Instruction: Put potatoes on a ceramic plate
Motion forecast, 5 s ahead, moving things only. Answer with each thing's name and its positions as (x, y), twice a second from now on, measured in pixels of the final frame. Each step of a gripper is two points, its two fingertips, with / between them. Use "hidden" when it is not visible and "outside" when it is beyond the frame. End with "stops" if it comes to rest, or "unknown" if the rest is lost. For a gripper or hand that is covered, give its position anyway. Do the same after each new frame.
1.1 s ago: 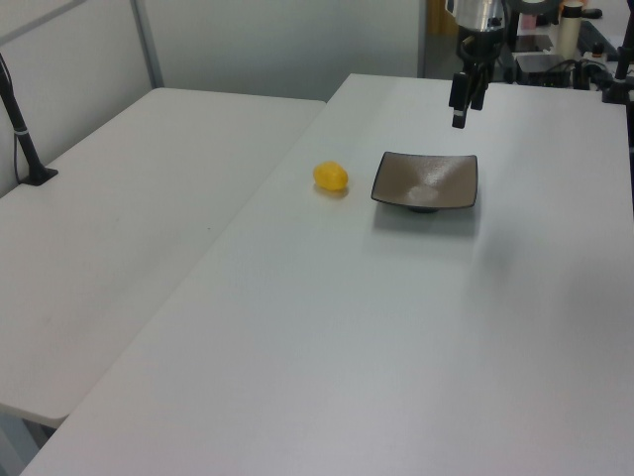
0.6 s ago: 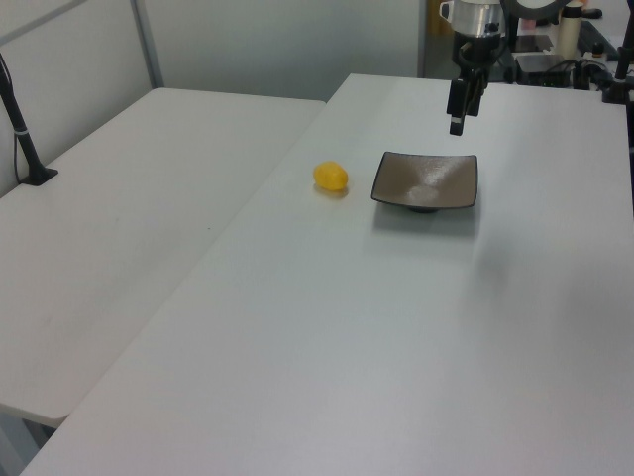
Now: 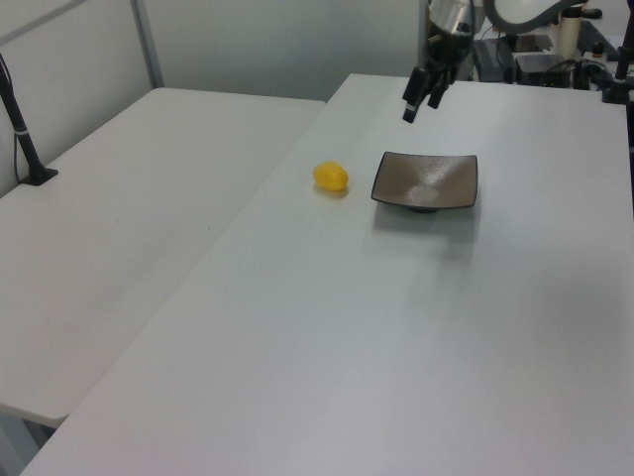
yellow potato: (331, 177) (331, 177) (331, 177) (331, 177) (331, 177) (332, 176) (336, 174) (334, 170) (329, 146) (341, 127) (365, 125)
gripper: (431, 108)/(408, 121) (388, 115)/(360, 121) (361, 116)/(332, 122) (353, 125)/(324, 133) (354, 147)/(326, 159) (353, 159)/(326, 173) (350, 171)/(326, 186) (347, 171)/(326, 182) (340, 145)/(318, 155) (350, 127)/(329, 137) (378, 121)/(360, 134)

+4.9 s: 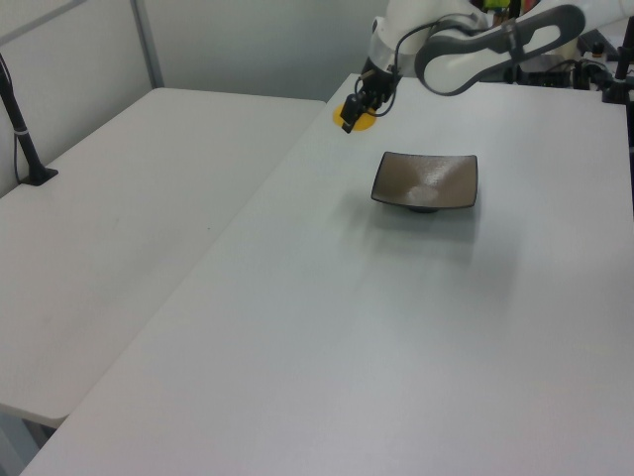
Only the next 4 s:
yellow potato: (355, 117) (394, 147) (445, 166) (423, 181) (422, 173) (427, 181) (440, 179) stops
gripper: (368, 119)/(349, 130) (405, 144)/(391, 160) (416, 145)/(401, 168) (424, 140)/(408, 163) (451, 126)/(437, 148) (466, 111)/(453, 126) (470, 106)/(458, 121) (469, 104)/(458, 119) (477, 100)/(468, 119)

